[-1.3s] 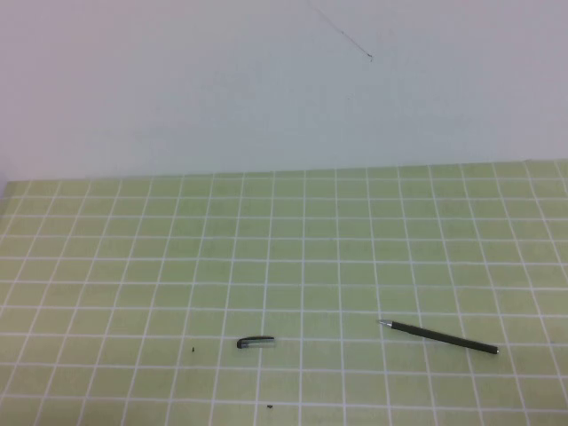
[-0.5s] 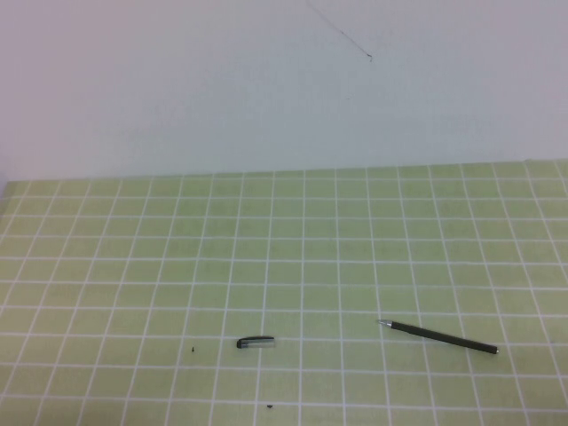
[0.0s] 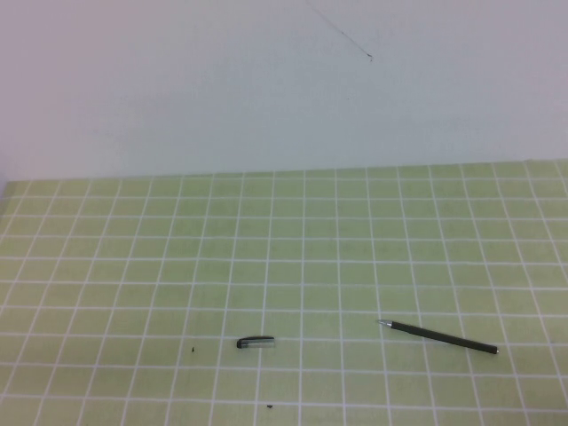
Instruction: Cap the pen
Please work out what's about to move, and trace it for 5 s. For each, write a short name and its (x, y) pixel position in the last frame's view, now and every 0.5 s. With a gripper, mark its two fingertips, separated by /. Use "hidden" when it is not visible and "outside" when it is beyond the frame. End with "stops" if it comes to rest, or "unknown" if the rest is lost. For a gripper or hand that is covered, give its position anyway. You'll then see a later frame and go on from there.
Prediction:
black pen: (438, 336) (438, 336) (438, 336) (438, 336) (438, 336) (438, 336) (438, 336) (438, 336) (442, 331) (443, 310) (447, 266)
robot's left gripper: outside outside outside outside outside outside outside outside outside outside (102, 288)/(121, 294)
robot's right gripper: outside outside outside outside outside outside (542, 298)/(543, 298) (475, 339)/(483, 311) (476, 349)/(480, 330) (477, 331)/(477, 331) (466, 282)/(466, 282)

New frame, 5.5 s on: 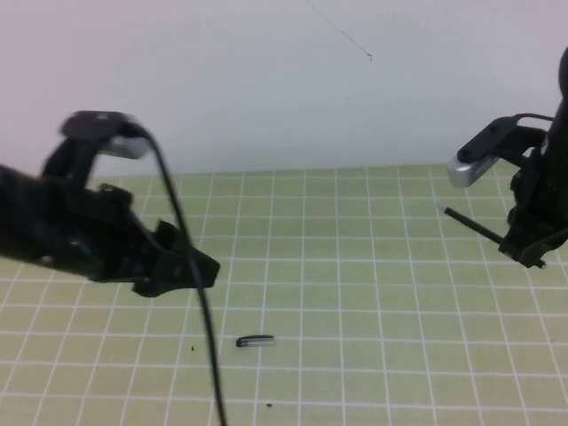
black pen: (492, 236) (495, 239) (489, 240) (481, 241) (455, 250) (429, 260) hidden hidden hidden hidden hidden
clear pen cap with black clip: (256, 342) (256, 342) (256, 342) (256, 339) (244, 322) (232, 306) (209, 302) (216, 360) (239, 403) (248, 409) hidden
robot's left gripper: (200, 248)/(226, 269) (242, 287)/(252, 318) (247, 304)/(256, 329) (249, 316)/(255, 338) (260, 327)/(260, 328) (232, 289)/(232, 290) (205, 284)/(205, 284) (211, 377)/(211, 377) (235, 379)/(235, 379) (232, 397)/(232, 397) (239, 413)/(239, 413)
robot's right gripper: (528, 254)/(528, 254) (530, 264)/(530, 264) (520, 265)/(520, 265) (511, 265)/(511, 265) (503, 263)/(503, 263) (456, 287)/(456, 287) outside outside outside outside outside

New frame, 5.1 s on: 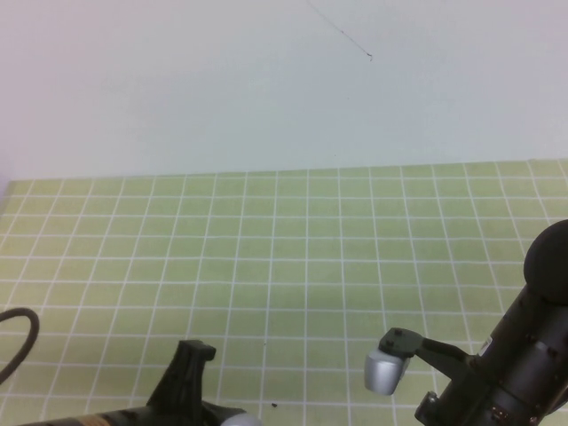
black pen: hidden hidden hidden hidden (319, 424) (398, 299) (409, 303) (407, 312) stops
clear pen cap with black clip: hidden hidden hidden hidden (281, 395) (382, 256) (394, 265) (390, 276) stops
robot's left gripper: (246, 422)/(246, 422) outside outside outside (290, 414)/outside (255, 347)/(255, 348) (248, 344)/(248, 344) (255, 352)/(255, 352) (254, 352)/(254, 352) (265, 364)/(266, 364) (231, 359)/(231, 359)
robot's right gripper: outside outside outside outside outside (421, 310)/(421, 310) (425, 326)/(447, 326) (427, 282)/(427, 282) (428, 209)/(428, 209) (556, 84)/(556, 84) outside

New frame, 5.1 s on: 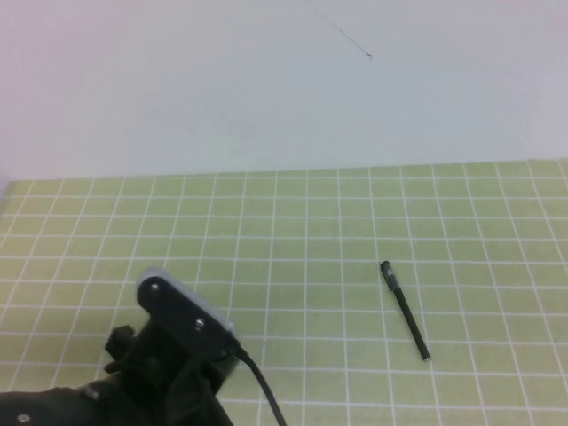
robot's left gripper: (215, 355)/(215, 355) (203, 366)/(203, 367) (207, 346)/(207, 346) (151, 302)/(151, 302) (139, 380)/(139, 380) (130, 384)/(130, 384) (130, 384)/(130, 384) (129, 383)/(129, 383) outside outside outside

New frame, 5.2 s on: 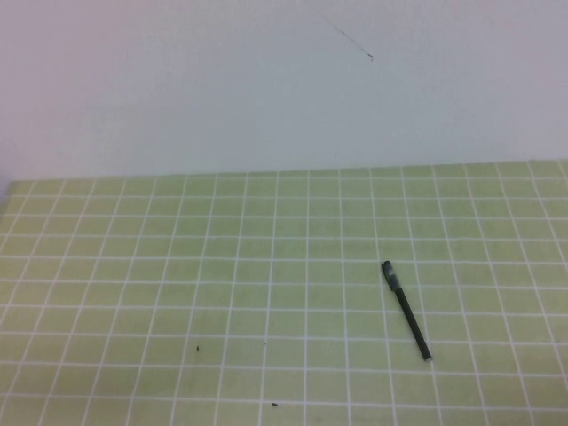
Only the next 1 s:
robot's left gripper: outside outside (2, 412)/(2, 412)

